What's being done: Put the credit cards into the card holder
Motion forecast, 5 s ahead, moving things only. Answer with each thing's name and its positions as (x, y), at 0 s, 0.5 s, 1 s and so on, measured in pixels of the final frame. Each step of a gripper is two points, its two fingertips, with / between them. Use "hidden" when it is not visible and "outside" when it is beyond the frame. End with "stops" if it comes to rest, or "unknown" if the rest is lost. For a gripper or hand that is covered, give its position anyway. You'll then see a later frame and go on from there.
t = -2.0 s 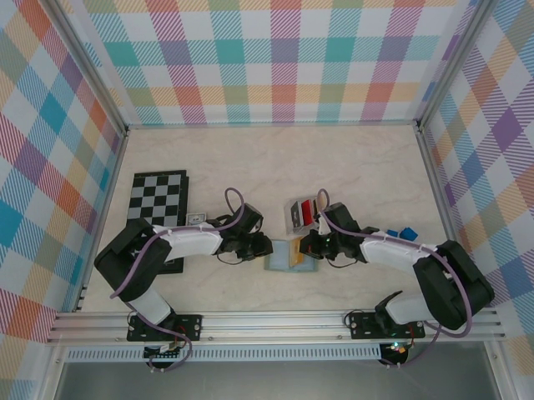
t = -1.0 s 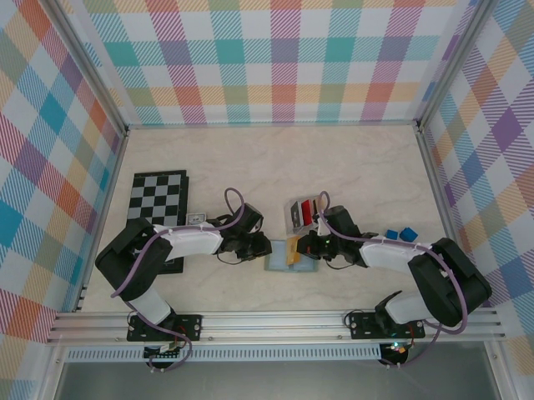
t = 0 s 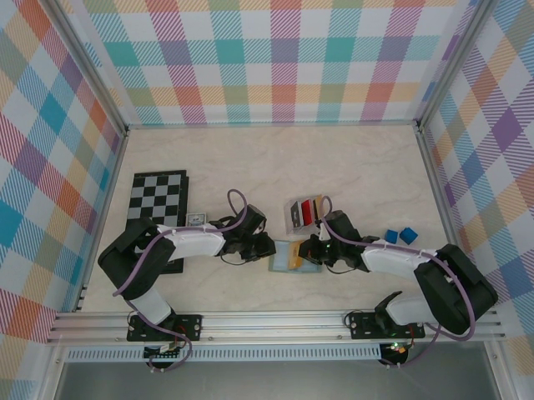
orange credit card: (295, 254) (294, 255) (293, 257) (290, 257) stops
robot's left gripper: (270, 254)/(274, 253) (270, 254)/(274, 253) (270, 255)/(274, 253) (270, 255)/(274, 253) (270, 255)/(273, 253) (267, 258)/(275, 256) (266, 236)/(278, 231) (272, 216)/(283, 207) (278, 208)/(290, 196) (281, 211)/(291, 203) (284, 210)/(291, 204)
robot's right gripper: (297, 254)/(298, 254) (295, 255)/(296, 255) (295, 256)/(298, 258) (297, 260)/(299, 261) (289, 259)/(291, 260) (298, 235)/(307, 237) (304, 218)/(310, 218) (296, 214)/(303, 213) stops

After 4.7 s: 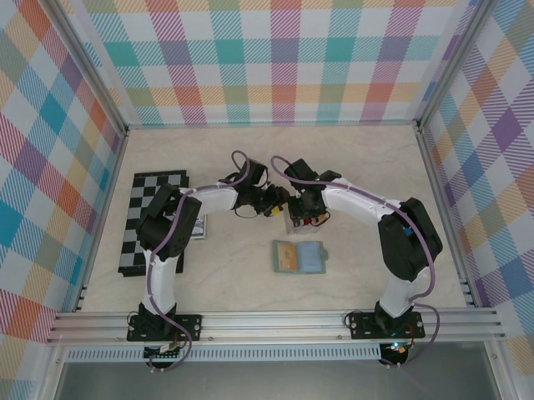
robot's right gripper: (295, 214)/(303, 213) (296, 216)/(304, 214) (297, 215)/(306, 212) (301, 212)/(305, 210) (301, 212)/(305, 211) (302, 212)/(305, 211) (302, 212)/(307, 210) (304, 212)/(308, 210) (306, 209)/(308, 208) (307, 209)/(311, 208) (299, 213)/(304, 210)

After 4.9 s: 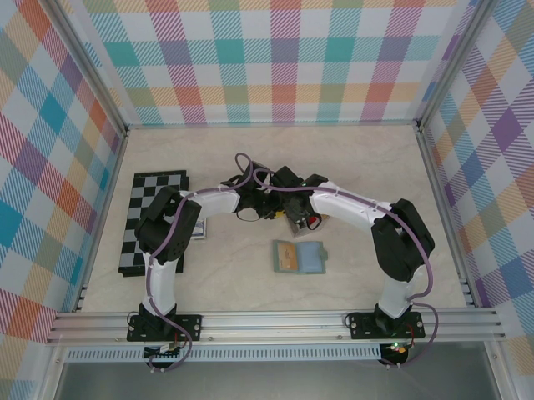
robot's left gripper: (286, 212)/(291, 208) (279, 212)/(287, 207) (280, 211)/(286, 206) (276, 210)/(283, 206) (277, 209)/(282, 205) (277, 209)/(282, 205) (278, 208)/(282, 206) (282, 206)/(284, 205) (275, 206)/(282, 204) stops
robot's right gripper: (301, 212)/(306, 210) (295, 213)/(303, 210) (294, 216)/(301, 212) (292, 218)/(300, 213) (297, 212)/(303, 209) (299, 211)/(301, 209) (296, 212)/(297, 212) (294, 216)/(298, 215) (294, 212)/(299, 210) stops

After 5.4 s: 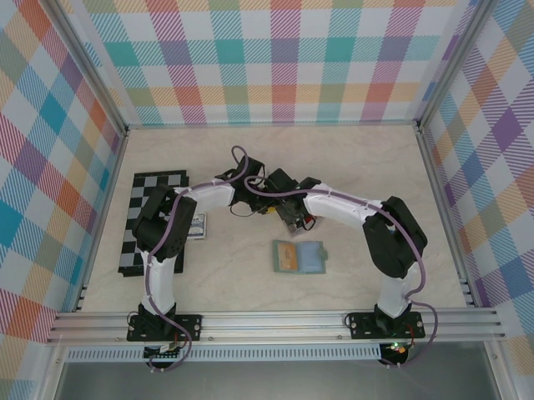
black credit card: (294, 215) (294, 215) (293, 216) (293, 216) (293, 216) (293, 216) (294, 214) (296, 210) (295, 206) (298, 195) (297, 185)
robot's left gripper: (278, 207)/(285, 204) (279, 207)/(284, 204) (279, 207)/(285, 204) (280, 207)/(285, 204) (280, 207)/(285, 204) (280, 207)/(285, 204) (280, 207)/(285, 204) (271, 208)/(282, 203) (263, 199)/(277, 191) (267, 201)/(280, 191) (280, 191)/(288, 177)
robot's right gripper: (291, 214)/(299, 209) (293, 210)/(300, 206) (294, 216)/(301, 213) (296, 214)/(302, 211) (299, 212)/(304, 209) (300, 213)/(300, 213) (299, 212)/(299, 212) (296, 214)/(296, 214) (300, 204)/(300, 204) (303, 200)/(303, 200) (306, 186)/(306, 186)

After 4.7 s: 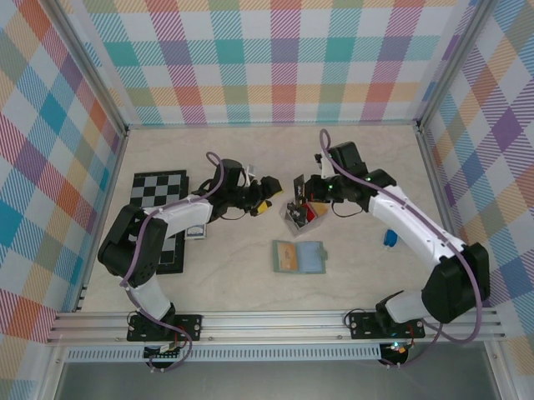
black credit card: (300, 189) (295, 183) (292, 181) (290, 198) (290, 250) (293, 254) (296, 255) (299, 255) (301, 256) (308, 256) (307, 257)
robot's left gripper: (271, 203)/(282, 190) (284, 185)/(289, 173) (287, 181)/(288, 178) (283, 190)/(283, 190) (284, 251)/(284, 251) (290, 252)/(290, 252) (292, 254)/(292, 254) (299, 253)/(301, 253) (294, 256)/(296, 256) (301, 255)/(302, 254) (300, 257)/(305, 256)
robot's right gripper: (305, 192)/(305, 192) (305, 184)/(305, 184) (303, 184)/(303, 184) (310, 199)/(319, 203) (313, 242)/(330, 247) (311, 246)/(326, 251) (312, 248)/(324, 252) stops

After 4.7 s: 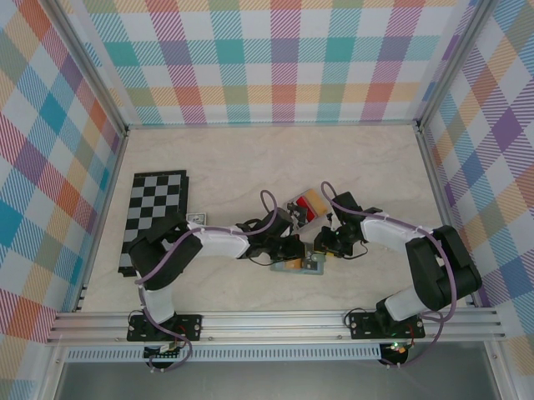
orange credit card: (294, 256) (288, 256) (282, 257) (278, 258) stops
black credit card: (310, 257) (305, 258) (300, 258) (296, 259) stops
black credit card: (297, 214) (297, 214) (297, 214) (297, 214) (297, 214) (297, 214) (297, 214) (297, 214) (297, 214) (299, 206) (300, 198)
teal card holder wallet: (298, 258) (293, 258) (289, 259) stops
robot's left gripper: (303, 256)/(304, 255) (294, 257)/(301, 256) (289, 258)/(293, 257) (276, 253)/(283, 252) (271, 255)/(276, 255) (271, 255)/(276, 255) (271, 255)/(276, 255) (263, 246)/(272, 244) (261, 242)/(270, 239) (260, 242)/(269, 239) (261, 233)/(272, 227)
robot's right gripper: (315, 250)/(323, 253) (316, 250)/(326, 253) (312, 249)/(327, 252) (299, 255)/(317, 257) (311, 257)/(328, 257) (324, 257)/(335, 257) (327, 259)/(338, 258) (308, 202)/(316, 202) (302, 207)/(308, 207) (301, 209)/(304, 209) (305, 199)/(305, 199)

